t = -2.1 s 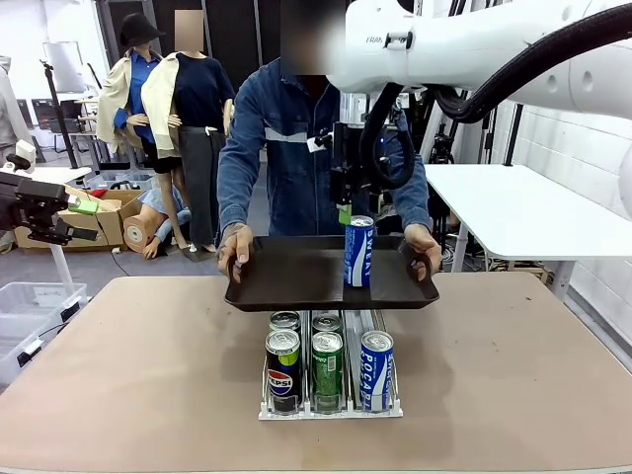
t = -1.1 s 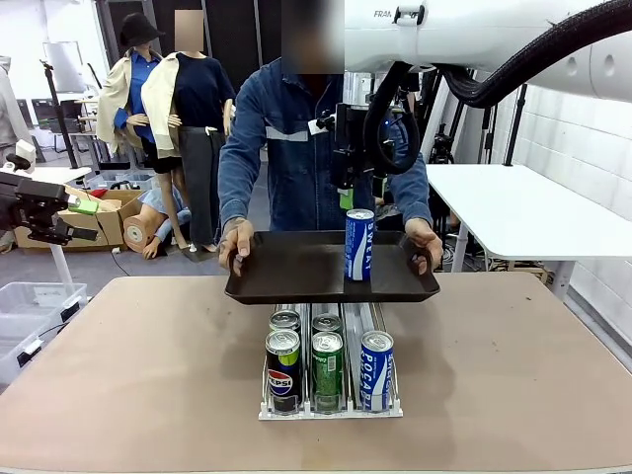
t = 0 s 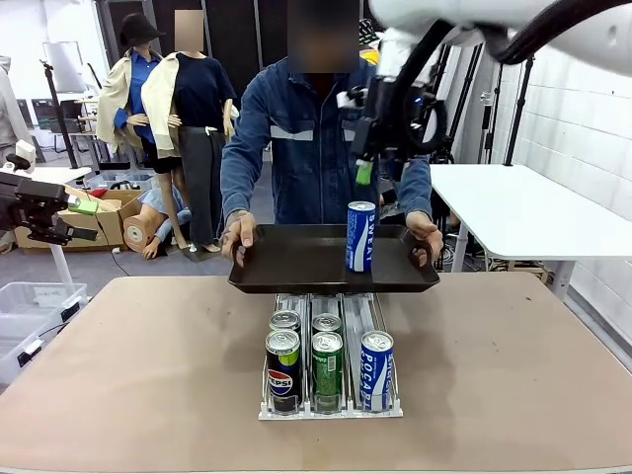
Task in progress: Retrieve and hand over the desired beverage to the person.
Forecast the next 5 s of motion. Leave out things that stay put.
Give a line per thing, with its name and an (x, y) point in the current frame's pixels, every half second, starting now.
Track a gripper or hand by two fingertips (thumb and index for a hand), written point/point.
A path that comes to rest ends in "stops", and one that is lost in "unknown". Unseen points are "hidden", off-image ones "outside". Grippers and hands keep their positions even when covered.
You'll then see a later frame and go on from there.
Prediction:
dark brown serving tray: (333, 260) (333, 229) (331, 204) (331, 207) (330, 222) (329, 231) stops
blue Pocari Sweat can: (360, 237) (357, 206) (351, 183) (346, 190) (344, 208) (344, 219) stops
black Pepsi can: hidden (324, 267) (324, 267) (324, 267) (324, 267) (324, 267) (324, 267) (324, 254) (323, 222) (322, 190) (321, 177)
hand on the left: (248, 245)/(227, 257) (252, 215)/(232, 227) (262, 192)/(244, 206) (271, 195)/(256, 209) (279, 205)/(260, 220) (310, 226)/(289, 238) (335, 254)/(308, 270) (336, 246)/(310, 261) (336, 216)/(310, 231) (335, 185)/(309, 201) (334, 172)/(309, 188)
hand on the right: (417, 231)/(436, 258) (412, 207)/(429, 227) (400, 192)/(415, 204) (388, 203)/(401, 211) (384, 221)/(394, 227) (381, 232)/(391, 237) stops
robot's right gripper: (398, 181)/(365, 181) (449, 166)/(418, 148) (496, 184)/(469, 156) (529, 222)/(510, 186) (534, 243)/(522, 205) (538, 246)/(527, 210) stops

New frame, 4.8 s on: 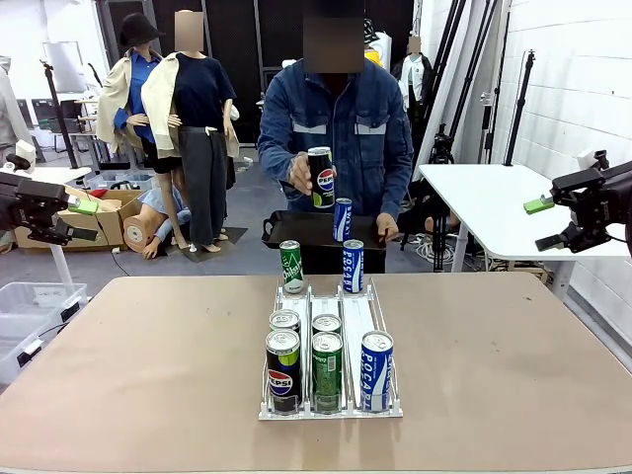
dark brown serving tray: (328, 231) (328, 231) (327, 231) (327, 231) (327, 233) (328, 233) (329, 234) (324, 234) (316, 234) stops
blue Pocari Sweat can: (343, 220) (342, 220) (342, 220) (342, 221) (341, 221) (342, 222) (343, 222) (339, 222) (332, 220) stops
black Pepsi can: (322, 178) (321, 177) (320, 176) (319, 177) (318, 197) (322, 249) (323, 264) stops
hand on the left: (335, 173)/(309, 189) (334, 171)/(308, 187) (332, 170)/(308, 186) (332, 171)/(307, 187) (331, 190)/(306, 208) (334, 239)/(308, 259) (332, 245)/(308, 266) (294, 231)/(275, 248) (263, 225)/(248, 237) stops
hand on the right: (381, 233)/(391, 239) (381, 233)/(390, 239) (380, 233)/(390, 239) (380, 233)/(390, 239) (380, 234)/(390, 239) (381, 234)/(391, 239) (381, 234)/(391, 239) (378, 234)/(388, 239) (373, 232)/(382, 238) stops
robot's left gripper: (96, 211)/(96, 235) (96, 211)/(96, 235) (96, 211)/(96, 235) (96, 211)/(96, 235) (96, 211)/(96, 235) (96, 211)/(96, 235) (96, 211)/(96, 235) (96, 211)/(96, 235) (96, 211)/(96, 235) (108, 213)/(108, 236) (152, 230)/(144, 246)

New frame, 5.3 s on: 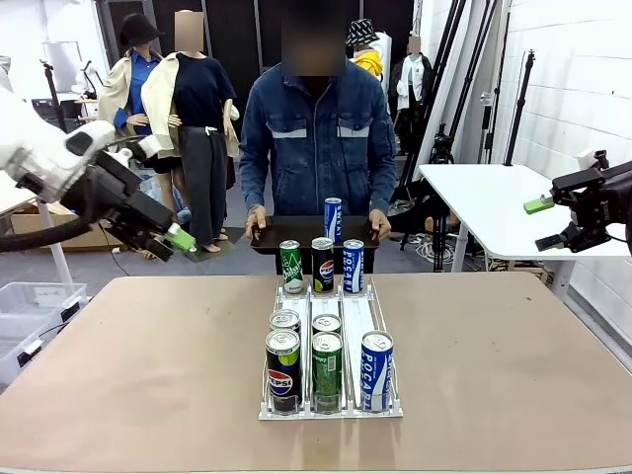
hand on the right: (375, 228)/(383, 238) (382, 229)/(383, 238) (388, 229)/(383, 239) (393, 229)/(384, 239) stops
robot's left gripper: (190, 247)/(171, 256) (250, 279)/(214, 279) (272, 306)/(230, 292) (289, 328)/(247, 306) (299, 340)/(257, 318) (298, 344)/(256, 324) (301, 347)/(258, 328) (305, 348)/(261, 331) (301, 352)/(257, 336) (299, 356)/(255, 342) (297, 370)/(253, 353)

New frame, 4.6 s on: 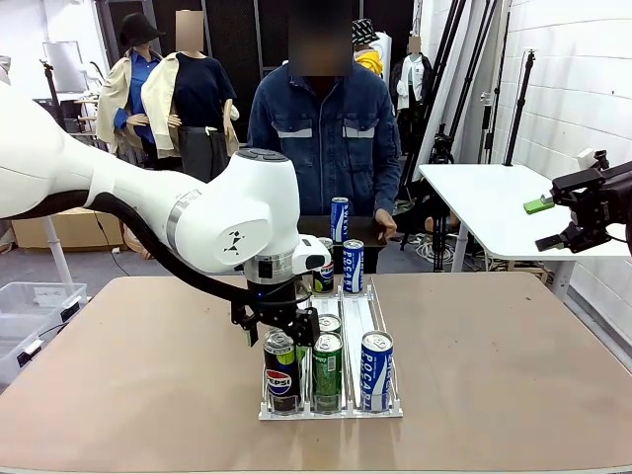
black Pepsi can: (281, 371) (282, 371) (282, 371) (282, 371) (283, 371) (283, 371) (284, 371) (287, 346) (284, 301) (249, 259) (183, 234)
black Pepsi can: (286, 349) hidden hidden hidden hidden hidden hidden hidden (286, 358) (288, 371) (284, 371)
robot's left gripper: (299, 358)/(255, 343) (297, 372)/(253, 355) (299, 372)/(260, 358) (304, 368)/(265, 356) (301, 369)/(270, 359) (300, 369)/(270, 359) (300, 369)/(270, 359) (304, 345)/(273, 337) (310, 299)/(277, 293) (276, 244)/(242, 239) (200, 230)/(168, 224)

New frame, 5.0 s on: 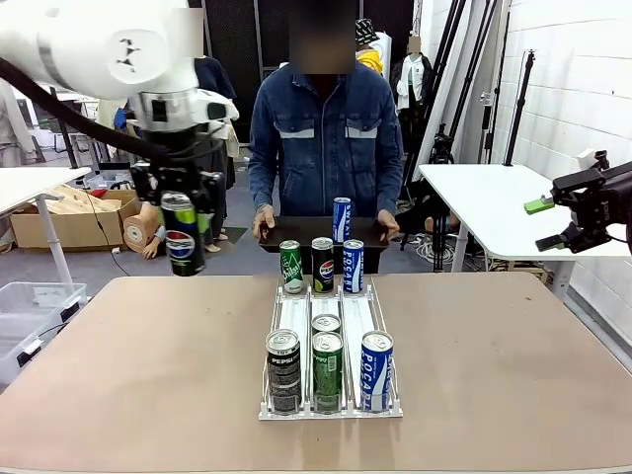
dark brown serving tray: (325, 234) (324, 233) (323, 232) (323, 232) (322, 231) (319, 228) (322, 215) (324, 209) (324, 234) (324, 262) (326, 278)
blue Pocari Sweat can: (342, 220) (340, 218) (340, 217) (340, 217) (339, 216) (336, 214) (340, 198) (345, 189) (350, 209) (351, 236) (353, 252)
black Pepsi can: (183, 234) (148, 252) (127, 263) (127, 263) (127, 263) (127, 263) (127, 263) (127, 263) (130, 261) (154, 244) (187, 230)
hand on the left: (272, 226)/(256, 237) (271, 225)/(256, 236) (271, 224)/(256, 235) (271, 224)/(256, 235) (269, 223)/(254, 234) (267, 219)/(251, 231) (264, 204)/(246, 217) (261, 195)/(239, 209) (250, 218)/(225, 234) (239, 245)/(215, 263) (230, 258)/(212, 279)
hand on the right: (397, 228)/(389, 239) (396, 227)/(388, 238) (395, 226)/(387, 237) (395, 226)/(387, 236) (393, 225)/(386, 235) (389, 222)/(383, 234) (389, 202)/(394, 219) (393, 190)/(407, 210) (407, 207)/(425, 231) (414, 232)/(433, 258) (418, 248)/(436, 275)
robot's left gripper: (200, 230)/(168, 224) (147, 247)/(114, 244) (145, 256)/(112, 253) (145, 256)/(112, 253) (145, 256)/(112, 253) (145, 256)/(112, 253) (145, 256)/(112, 253) (145, 256)/(112, 253) (147, 257)/(114, 254) (162, 236)/(130, 234) (208, 214)/(177, 212)

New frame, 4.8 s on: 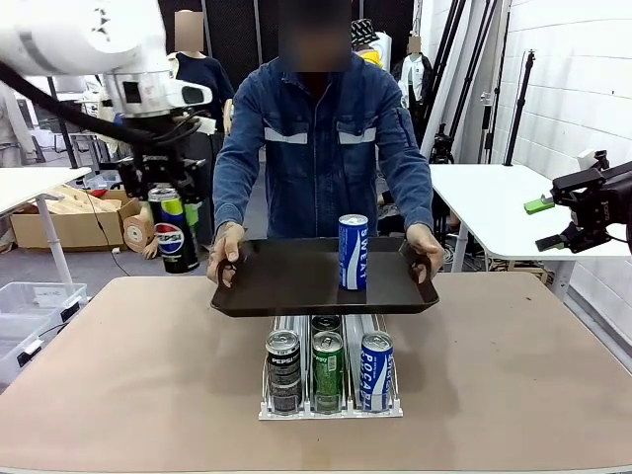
black Pepsi can: (174, 230) (208, 231) (241, 232) (265, 236) (271, 246) (273, 254) stops
hand on the left: (233, 259)/(211, 278) (226, 256)/(213, 280) (219, 254)/(214, 281) (213, 251)/(215, 281) (210, 248)/(215, 279) (211, 249)/(215, 280) stops
robot's left gripper: (190, 224)/(158, 221) (235, 214)/(205, 210) (270, 222)/(241, 218) (281, 228)/(253, 222) (287, 241)/(259, 236) (289, 249)/(261, 244) (289, 252)/(262, 247) (290, 249)/(260, 244) (295, 229)/(253, 223) (291, 225)/(249, 218) (292, 225)/(250, 218)

